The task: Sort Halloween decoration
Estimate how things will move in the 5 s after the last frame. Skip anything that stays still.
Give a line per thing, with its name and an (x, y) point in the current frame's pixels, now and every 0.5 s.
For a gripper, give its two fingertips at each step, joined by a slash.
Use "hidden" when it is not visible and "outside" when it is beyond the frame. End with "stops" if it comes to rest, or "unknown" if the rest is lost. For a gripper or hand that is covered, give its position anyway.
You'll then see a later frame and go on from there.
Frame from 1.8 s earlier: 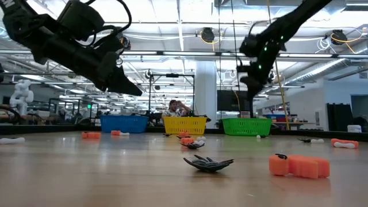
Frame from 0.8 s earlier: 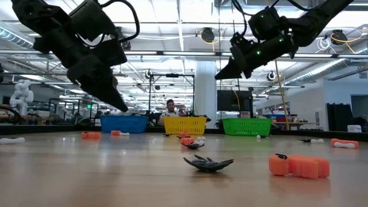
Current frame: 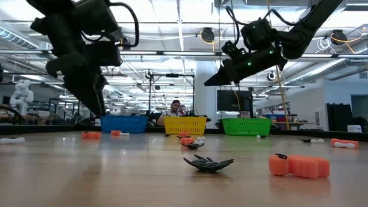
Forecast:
orange candy-shaped block: (91, 135) (91, 135) (125, 126) (159, 116) (179, 110) hidden hidden hidden hidden hidden hidden
robot's left gripper: (102, 115)/(98, 114) (93, 136)/(89, 138) (112, 130)/(112, 130) (167, 96)/(167, 96) (182, 114)/(182, 114) (182, 121)/(184, 121) (183, 106)/(184, 106) (167, 99)/(167, 99) (164, 110)/(164, 110) (171, 110)/(173, 109) (169, 130)/(175, 130)

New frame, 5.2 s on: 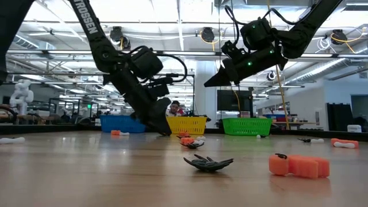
black toy spider: (167, 135) (169, 134) (164, 126) (143, 101) (120, 105) hidden hidden hidden hidden hidden hidden
robot's left gripper: (164, 134)/(169, 134) (164, 141)/(168, 142) (166, 131)/(166, 131) (145, 97)/(145, 97) (123, 111)/(124, 111) (125, 116)/(128, 117) (138, 99)/(139, 99) (146, 79)/(147, 79) (144, 82)/(144, 82) stops
robot's right gripper: (204, 85)/(205, 85) (204, 85)/(205, 85) (205, 85)/(205, 86) (205, 86)/(206, 86) (205, 86)/(206, 86) (205, 86)/(206, 86) (205, 87)/(206, 87) (206, 90)/(206, 91) (203, 89)/(203, 91) (206, 98)/(204, 100) (202, 123)/(197, 122)

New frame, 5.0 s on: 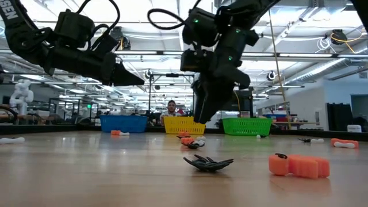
white toy bone: (201, 139) (201, 139) (201, 139) (201, 139) (204, 131) (209, 118) (214, 105) (230, 95) hidden hidden hidden
robot's right gripper: (202, 123)/(197, 122) (204, 136)/(198, 134) (206, 141)/(202, 139) (208, 143)/(204, 142) (211, 150)/(210, 150) (212, 137)/(211, 137) (215, 106)/(215, 106) (231, 97)/(231, 97) (237, 126)/(237, 126) (236, 128)/(237, 128) (233, 116)/(233, 116)

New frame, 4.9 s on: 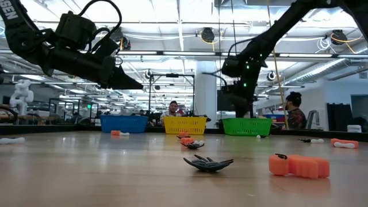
black toy spider: (11, 139) (11, 139) (11, 139) (11, 139) (11, 139) (11, 139) (11, 139) (11, 139) (11, 139) (22, 136) (76, 122)
robot's left gripper: (143, 86)/(143, 86) (142, 87)/(142, 87) (143, 86)/(143, 86) (148, 89)/(148, 89) (121, 92)/(120, 92) (45, 100)/(44, 100) (7, 116)/outside (8, 134)/outside (7, 143)/outside (6, 141)/(5, 141) (85, 120)/(85, 120)
robot's right gripper: (237, 121)/(238, 121) (224, 100)/(224, 100) (221, 75)/(221, 75) (220, 81)/(220, 81) stops

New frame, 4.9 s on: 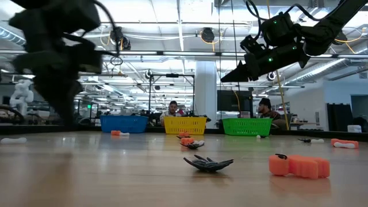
black toy spider: (70, 126) (104, 108) (123, 109) hidden hidden hidden hidden hidden hidden hidden hidden
robot's left gripper: (69, 124)/(69, 124) (127, 99)/(127, 99) (124, 107)/(124, 107) (125, 121)/(126, 121) (129, 111)/(131, 112) (139, 85)/(139, 85) (146, 70)/(146, 70) (151, 78)/(151, 78) (156, 81)/(156, 81) (146, 79)/(146, 79) (138, 87)/(138, 87)
robot's right gripper: (221, 80)/(221, 80) (221, 80)/(221, 80) (221, 80)/(221, 80) (221, 80)/(221, 80) (221, 80)/(221, 80) (221, 80)/(221, 80) (221, 79)/(221, 79) (217, 76)/(217, 76) (220, 79)/(220, 79) (223, 89)/(222, 90) (221, 96)/(219, 100)

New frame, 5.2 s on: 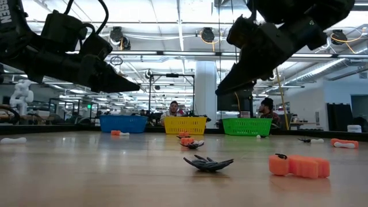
orange candy-shaped block: (187, 141) (187, 141) (187, 141) (187, 141) (187, 141) (185, 141) (184, 123) (183, 100) (188, 94) (196, 104) hidden
white toy bone: (198, 143) (198, 143) (198, 143) (198, 143) (198, 143) hidden hidden (182, 137) (181, 140) stops
robot's right gripper: (219, 89)/(217, 94) (226, 70)/(222, 78) (232, 78)/(227, 86) (221, 88)/(216, 93) (197, 112)/(189, 110) (191, 148)/(184, 146) (187, 141)/(183, 141) (183, 101)/(181, 103) (192, 94)/(192, 94) (197, 100)/(200, 100) (194, 115)/(197, 115)

